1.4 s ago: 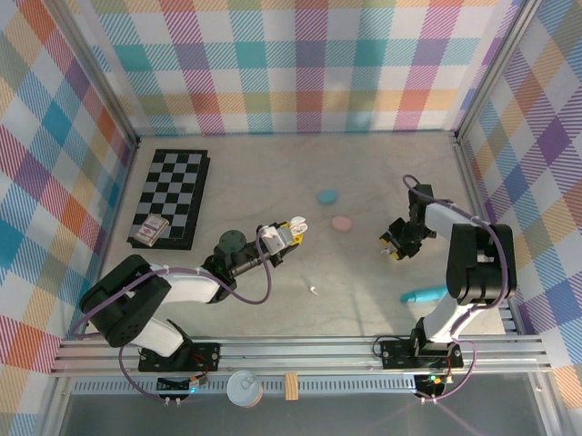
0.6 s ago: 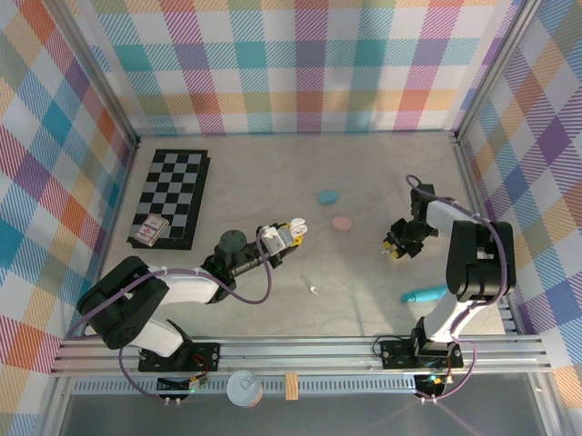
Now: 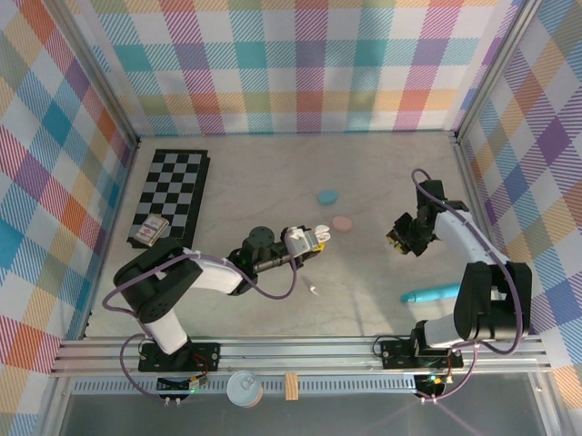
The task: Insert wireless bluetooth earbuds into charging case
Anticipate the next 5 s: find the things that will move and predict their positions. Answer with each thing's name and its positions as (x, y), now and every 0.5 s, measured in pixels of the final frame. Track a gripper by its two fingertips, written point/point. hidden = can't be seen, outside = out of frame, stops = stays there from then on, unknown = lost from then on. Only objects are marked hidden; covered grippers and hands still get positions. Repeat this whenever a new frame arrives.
white round charging case: (321, 233) (331, 233) (340, 233) (348, 233) (349, 233) (349, 233) (349, 232) (348, 230) (345, 228) (326, 223) (278, 207)
white earbud: (392, 245) (379, 240) (366, 235) (355, 231) (354, 231) (353, 231) (352, 231) hidden hidden (328, 223) (288, 210)
robot's left gripper: (323, 237)/(325, 242) (335, 233)/(337, 238) (343, 237)/(346, 242) (348, 239)/(350, 244) (350, 238)/(352, 243) (350, 238)/(353, 242) (350, 238)/(353, 242) (352, 236)/(354, 240) (354, 232)/(356, 236) (329, 229)/(332, 233) (283, 212)/(287, 216)
robot's right gripper: (394, 239)/(398, 243) (379, 230)/(384, 234) (363, 225)/(369, 229) (359, 224)/(364, 227) (357, 224)/(362, 228) (357, 224)/(363, 227) (357, 223)/(362, 226) (356, 224)/(362, 227) (351, 221)/(367, 230) (358, 220)/(377, 228) (338, 243)/(357, 249)

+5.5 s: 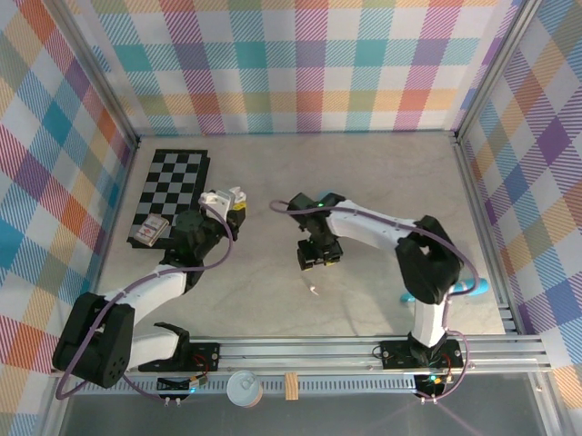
white round charging case: (236, 195) (223, 192) (221, 193) (221, 193) (222, 193) (223, 193) (244, 203) (266, 212) (287, 222) (298, 218) (303, 217)
white earbud: (314, 291) (314, 291) (314, 291) (314, 291) (314, 291) (313, 292) (312, 269) (312, 247) (311, 225) hidden hidden
robot's left gripper: (239, 200)/(244, 202) (222, 196)/(227, 198) (223, 198)/(228, 200) (223, 198)/(229, 200) (224, 198)/(229, 200) (225, 198)/(229, 200) (229, 200)/(234, 202) (255, 208)/(259, 212) (290, 226)/(294, 230) (307, 224)/(310, 228) (305, 221)/(309, 225)
robot's right gripper: (309, 264)/(325, 259) (308, 281)/(319, 272) (307, 285)/(317, 277) (309, 288)/(316, 281) (309, 289)/(316, 282) (309, 288)/(314, 284) (314, 276)/(318, 272) (320, 238)/(325, 236) (310, 214)/(315, 214) (304, 207)/(308, 207) (305, 208)/(310, 209)

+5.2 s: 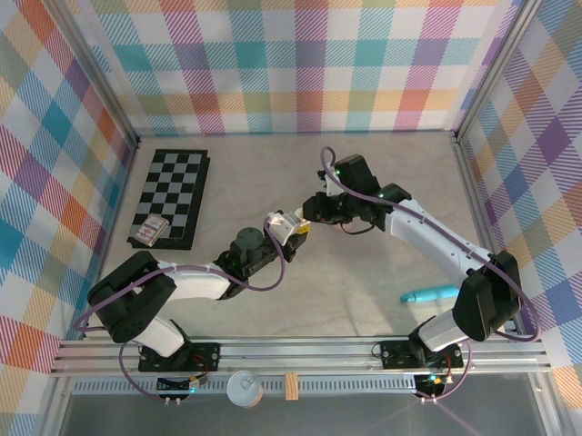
robot's right gripper: (305, 209)/(310, 209) (306, 209)/(313, 209) (317, 197)/(330, 200) (318, 202)/(331, 205) (316, 208)/(330, 211) (313, 214)/(326, 217) (314, 214)/(328, 216) (309, 200)/(331, 202) (309, 206)/(334, 209) stops

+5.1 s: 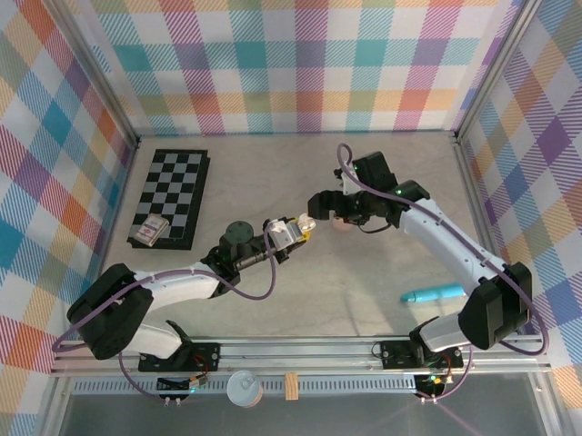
white round charging case: (306, 223) (304, 218) (305, 222) (302, 222) (301, 230) (300, 234) (299, 234) (303, 236) (308, 238) stops
robot's left gripper: (306, 224)/(309, 229) (304, 220)/(307, 225) (305, 223)/(307, 228) (303, 222)/(306, 227) (301, 228)/(302, 234) (301, 236)/(302, 242) (302, 236)/(303, 242) (289, 225)/(298, 259) (273, 229)/(288, 262) (271, 230)/(286, 262) (207, 211)/(239, 225)
robot's right gripper: (310, 210)/(335, 211) (321, 222)/(344, 222) (305, 206)/(329, 208) (310, 215)/(334, 214) (321, 242)/(329, 213) (307, 236)/(308, 222) (305, 236)/(305, 228) (315, 227)/(317, 222) (311, 233)/(315, 233) (307, 235)/(324, 237) (353, 195)/(385, 190)

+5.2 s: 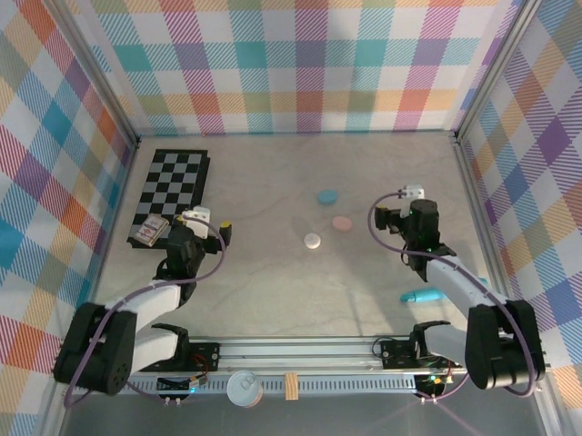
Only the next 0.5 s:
robot's left gripper: (192, 215)/(224, 222) (187, 208)/(218, 209)

